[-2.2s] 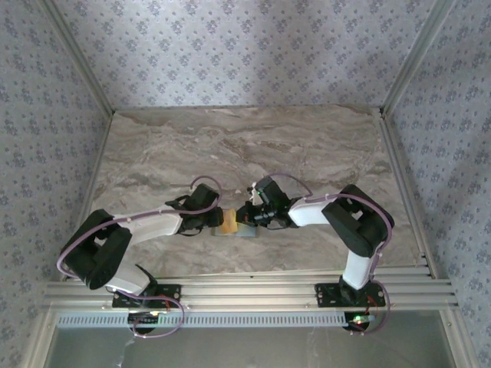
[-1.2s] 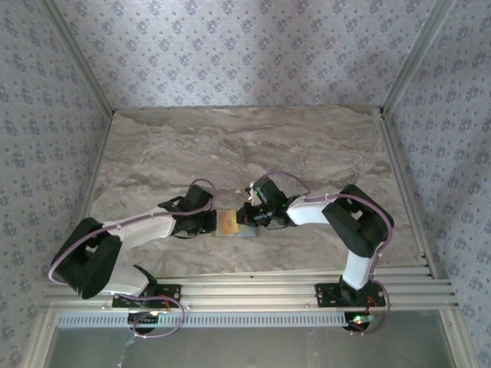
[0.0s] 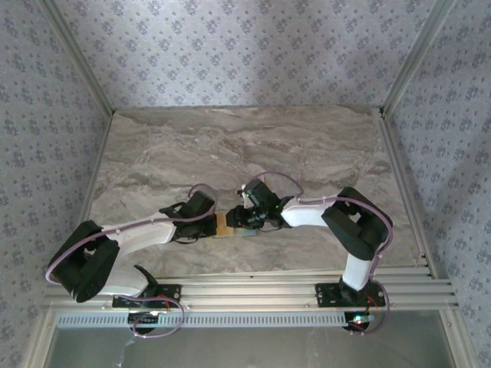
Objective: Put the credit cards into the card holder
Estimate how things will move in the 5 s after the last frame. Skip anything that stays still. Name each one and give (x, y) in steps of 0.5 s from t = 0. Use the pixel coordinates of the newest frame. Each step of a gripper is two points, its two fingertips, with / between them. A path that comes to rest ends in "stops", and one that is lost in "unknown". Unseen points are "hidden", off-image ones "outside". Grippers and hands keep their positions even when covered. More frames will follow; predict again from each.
robot's right gripper: (227, 223)/(234, 224) (235, 222)/(246, 221) (242, 215)/(249, 212) (244, 214)/(252, 210) (244, 215)/(252, 211) (244, 214)/(251, 211) (247, 213)/(247, 213) (240, 209)/(241, 209) (224, 212)/(231, 210) (218, 215)/(229, 213) (222, 213)/(227, 211)

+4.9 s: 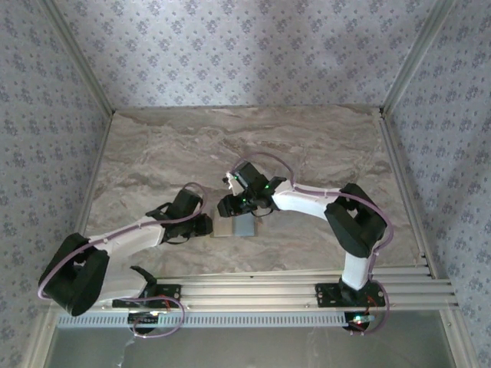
robot's left gripper: (206, 227)/(210, 227) (205, 228)/(209, 227) (205, 227)/(208, 227) (206, 219)/(210, 219) (232, 190)/(235, 188) (245, 184)/(247, 183) (252, 182)/(255, 181) (255, 186)/(257, 184) (259, 187)/(262, 186) stops
robot's right gripper: (220, 212)/(228, 210) (220, 216)/(224, 215) (219, 218)/(226, 216) (235, 185)/(246, 182) (252, 182)/(263, 180) (257, 185)/(268, 184) (257, 185)/(267, 184) (258, 185)/(267, 185) (259, 184)/(267, 185) (260, 183)/(265, 184) (262, 181)/(265, 181)

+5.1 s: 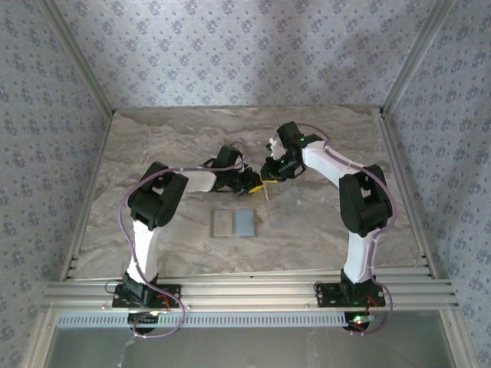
orange credit card: (265, 188) (271, 180) (275, 177) (279, 176) (266, 187) (246, 208) (238, 216) (239, 220) (242, 225) (240, 226) (238, 222)
robot's left gripper: (261, 187)/(263, 185) (261, 187)/(263, 186) (257, 183)/(260, 182) (243, 184)/(245, 183) (219, 188)/(224, 186) (213, 200)/(219, 198) (211, 212)/(216, 211) stops
robot's right gripper: (262, 180)/(266, 180) (271, 177)/(272, 177) (281, 167)/(282, 167) (287, 167)/(288, 167) (269, 184)/(270, 184) (249, 207)/(250, 207) (242, 214)/(242, 214) (243, 220)/(243, 220) (246, 222)/(246, 222) (245, 224)/(245, 224) (241, 220)/(242, 220)

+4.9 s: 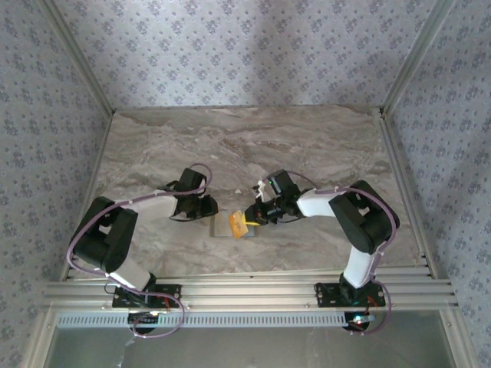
orange credit card: (239, 224) (234, 219) (229, 219) (226, 220) (224, 221) (223, 222) (224, 223) (224, 226) stops
robot's left gripper: (211, 212)/(216, 211) (211, 213)/(216, 211) (211, 213)/(216, 212) (211, 213)/(216, 212) (206, 219)/(211, 218) (211, 227)/(211, 227) stops
robot's right gripper: (243, 221)/(243, 221) (238, 216)/(238, 216) (233, 216)/(234, 217) (231, 219)/(231, 219) (230, 219)/(230, 220) (230, 220)/(230, 220) (231, 221)/(231, 221) (231, 225)/(231, 225) (229, 226)/(229, 226) (224, 224)/(232, 226) (234, 222)/(242, 221)

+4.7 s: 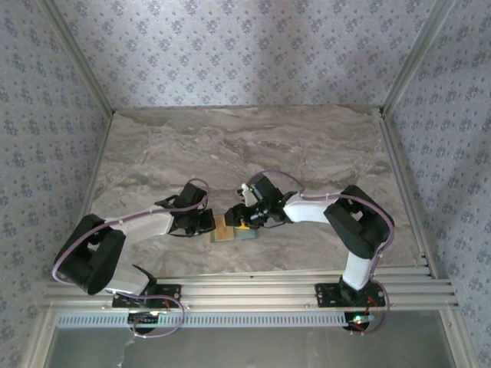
robot's right gripper: (225, 224)/(235, 226) (238, 212)/(246, 210) (242, 217)/(250, 213) (244, 219)/(251, 214) (243, 213)/(253, 208) (242, 219)/(251, 214) (242, 217)/(251, 212) (239, 215)/(247, 210) (242, 218)/(250, 213) (244, 216)/(248, 214) (245, 216)/(246, 216)

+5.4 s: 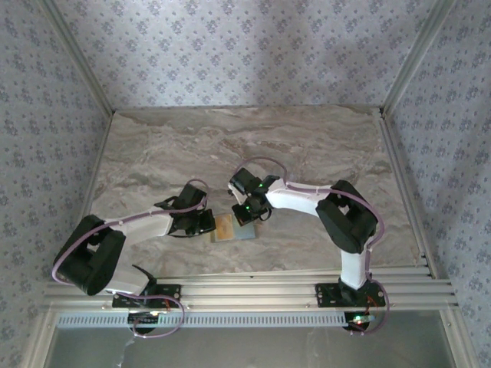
robot's left gripper: (213, 229)/(214, 229) (213, 229)/(214, 229) (213, 229)/(214, 229) (213, 229)/(214, 229) (213, 229)/(214, 229) (213, 229)/(214, 229) (213, 229)/(214, 229) (212, 229)/(214, 229) (209, 228)/(213, 226) (202, 232)/(209, 229) (198, 231)/(209, 227)
robot's right gripper: (241, 220)/(241, 219) (238, 218)/(244, 215) (241, 215)/(249, 211) (243, 216)/(249, 212) (246, 215)/(247, 214) (242, 213)/(243, 212) (229, 212)/(233, 210) (219, 213)/(227, 212) (221, 216)/(231, 214) (222, 217)/(233, 215) (233, 209)/(246, 206)

